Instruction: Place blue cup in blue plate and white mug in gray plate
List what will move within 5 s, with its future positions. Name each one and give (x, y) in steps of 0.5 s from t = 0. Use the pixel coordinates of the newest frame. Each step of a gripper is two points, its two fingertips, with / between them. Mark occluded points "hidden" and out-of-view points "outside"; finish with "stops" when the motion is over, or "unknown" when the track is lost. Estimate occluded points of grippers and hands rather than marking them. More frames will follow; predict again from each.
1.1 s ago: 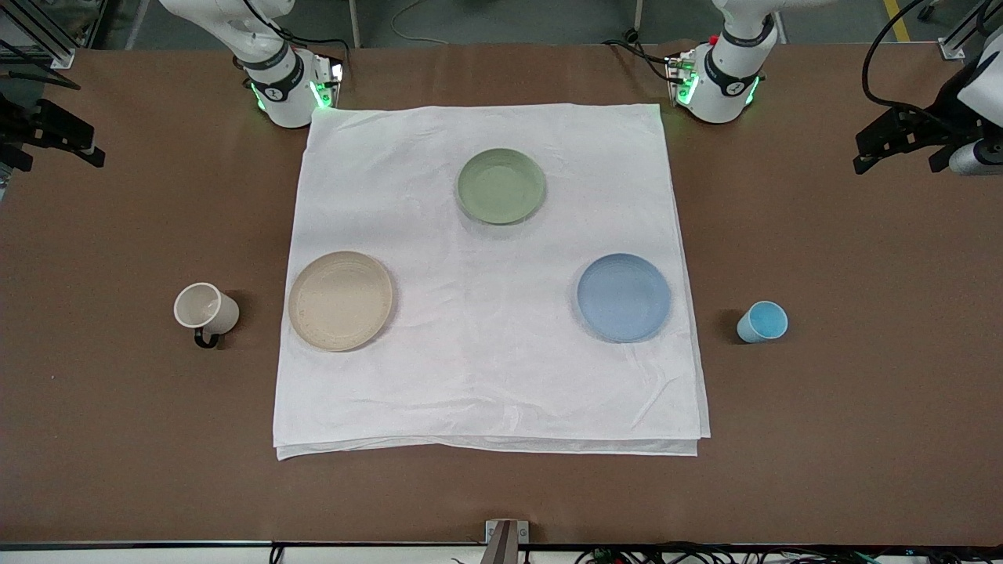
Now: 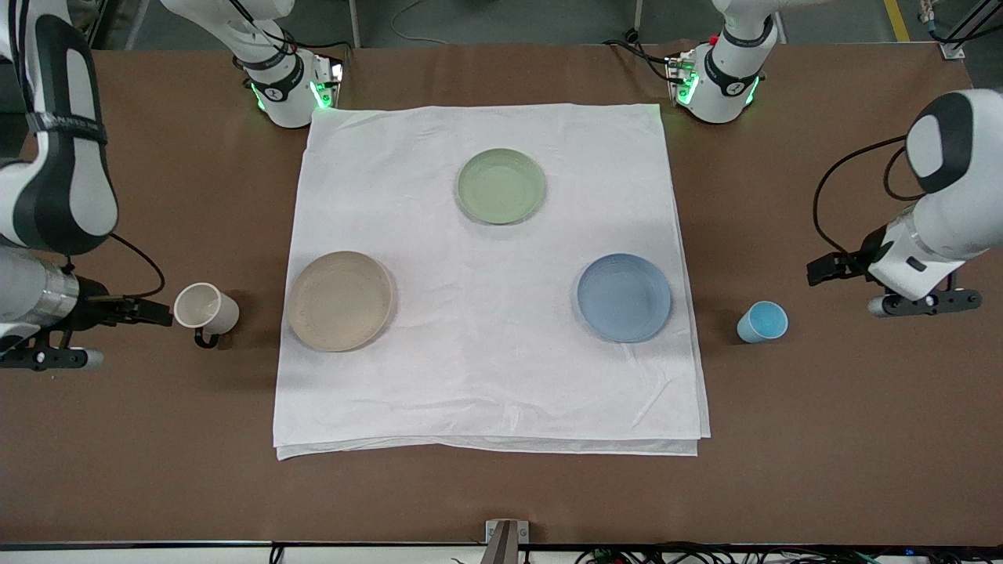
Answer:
white mug with black handle: (205, 312) (206, 312) (211, 307) (241, 291) (327, 282) (331, 287) stops
blue cup: (762, 323) (762, 323) (761, 323) (742, 314) (677, 278) (636, 290) stops
robot's left gripper: (813, 280)/(865, 276) (772, 311)/(808, 307) (766, 318)/(785, 316) (770, 315)/(771, 315) (689, 277)/(690, 277) (650, 288)/(651, 288) (641, 297)/(665, 291) (713, 292)/(762, 276) (815, 258)/(874, 249) (864, 209)/(933, 204) (856, 178)/(927, 174)
robot's right gripper: (116, 319)/(167, 319) (172, 343)/(214, 344) (200, 335)/(212, 336) (233, 317)/(241, 319) (315, 305)/(323, 307) (317, 312)/(325, 314) (302, 308)/(332, 317) (166, 283)/(219, 284) (49, 249)/(110, 250) (60, 239)/(121, 243) (57, 205)/(117, 209)

